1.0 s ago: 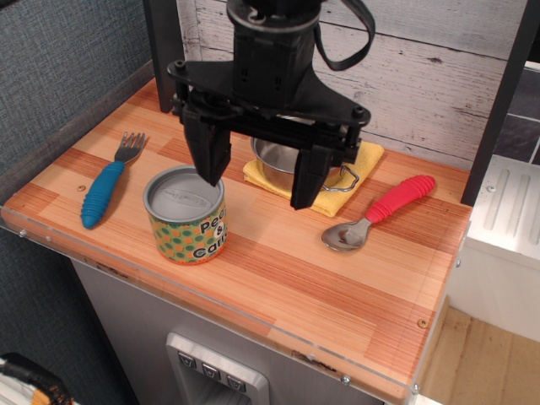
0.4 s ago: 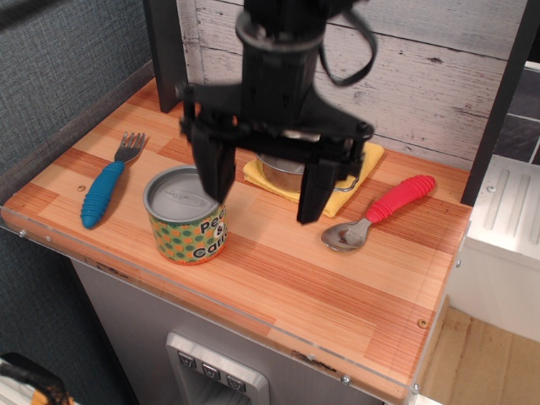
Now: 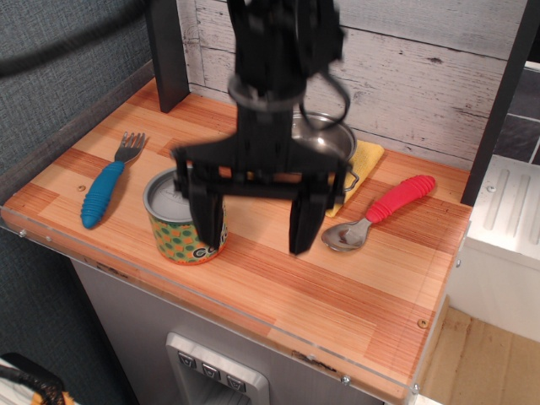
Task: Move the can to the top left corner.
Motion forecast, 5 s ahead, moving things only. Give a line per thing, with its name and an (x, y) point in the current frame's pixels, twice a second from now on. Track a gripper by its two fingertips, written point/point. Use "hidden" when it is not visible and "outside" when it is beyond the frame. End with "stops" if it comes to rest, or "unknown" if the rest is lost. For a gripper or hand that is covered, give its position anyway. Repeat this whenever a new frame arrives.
peas and carrots can: (187, 215) (187, 215) (187, 215) (184, 198) (176, 177) (170, 158) (172, 138) (180, 122) (189, 111) stops
black robot gripper: (212, 246)/(297, 253) (189, 259)/(267, 261) (165, 271)/(237, 268) (153, 244)/(220, 243) (143, 218)/(208, 218) (136, 194)/(199, 193) (139, 170)/(199, 170) (146, 150)/(203, 152) (157, 136)/(212, 138) (144, 116)/(205, 119) (138, 100)/(203, 105)

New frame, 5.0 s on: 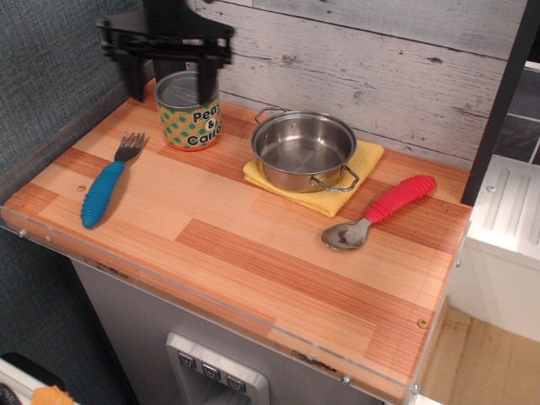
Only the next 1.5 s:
black robot gripper: (138, 100)/(203, 105) (214, 97)/(280, 109) (299, 105)/(364, 122) (346, 110)/(413, 131)

